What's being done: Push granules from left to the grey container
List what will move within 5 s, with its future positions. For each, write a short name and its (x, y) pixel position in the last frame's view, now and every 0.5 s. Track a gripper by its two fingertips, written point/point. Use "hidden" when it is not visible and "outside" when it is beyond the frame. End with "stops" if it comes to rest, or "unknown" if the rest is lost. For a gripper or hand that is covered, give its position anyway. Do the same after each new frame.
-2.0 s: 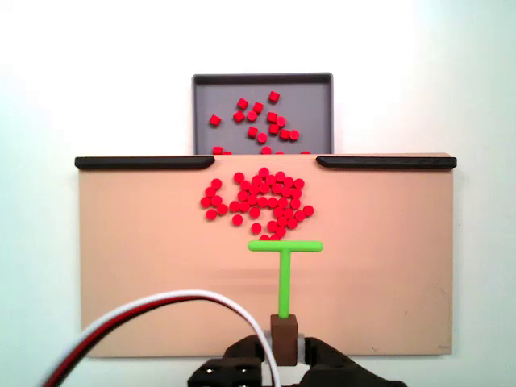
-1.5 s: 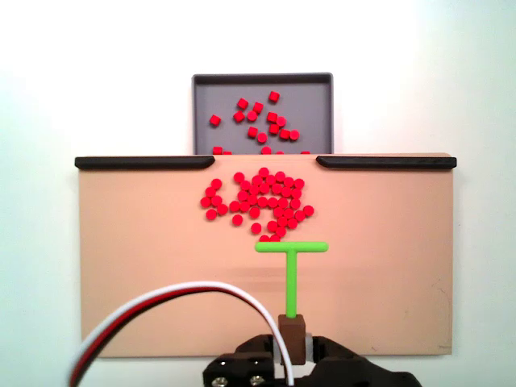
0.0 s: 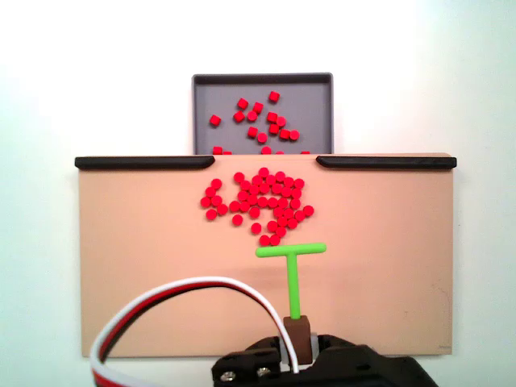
green T-shaped pusher with brown handle: (294, 301) (295, 301) (293, 300) (272, 300) (177, 314) (183, 330) (143, 292) (126, 263) (124, 245) (126, 228) (137, 222)
black robot gripper: (283, 338)/(314, 335) (284, 337)/(314, 335) (279, 335)/(310, 335) (249, 332)/(281, 339) (141, 343)/(170, 361) (138, 342)/(160, 368) (100, 293)/(113, 322) (87, 259)/(93, 289) (85, 240)/(92, 267) (87, 223)/(93, 248) (98, 215)/(104, 240)

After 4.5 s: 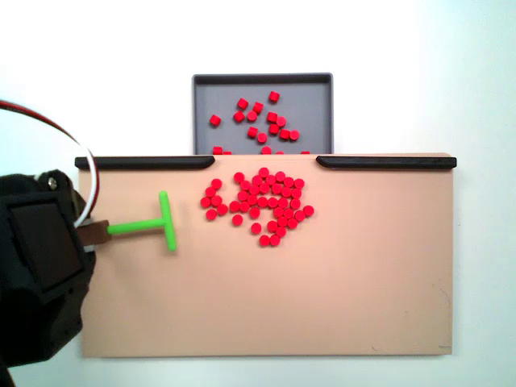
green T-shaped pusher with brown handle: (126, 228) (137, 222) (148, 215) (161, 211) (175, 207) (189, 211) (196, 203) (200, 196) (208, 189) (216, 181) (216, 181)
pile of red granules: (260, 203) (260, 203) (260, 203) (262, 203) (263, 203) (267, 203) (270, 202) (273, 200) (276, 199) (279, 200) (281, 204)
black robot gripper: (87, 223)/(93, 248) (98, 215)/(104, 240) (110, 208)/(115, 232) (124, 203)/(129, 227) (138, 200)/(143, 225) (153, 206)/(158, 230) (160, 202)/(168, 225) (165, 198)/(175, 221) (173, 195)/(186, 217) (183, 194)/(201, 212) (185, 203)/(208, 216)

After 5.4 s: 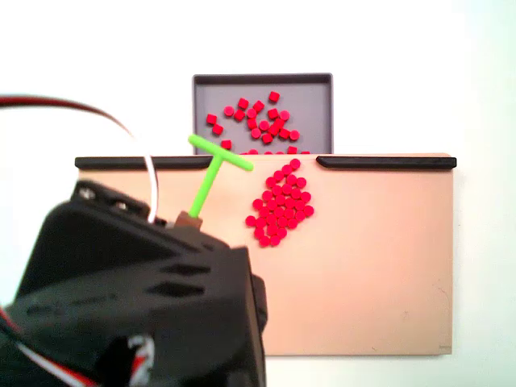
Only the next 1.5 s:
green T-shaped pusher with brown handle: (202, 198) (256, 325) (252, 323) (251, 323)
black robot gripper: (174, 225)/(201, 235) (239, 360)/(271, 360) stops

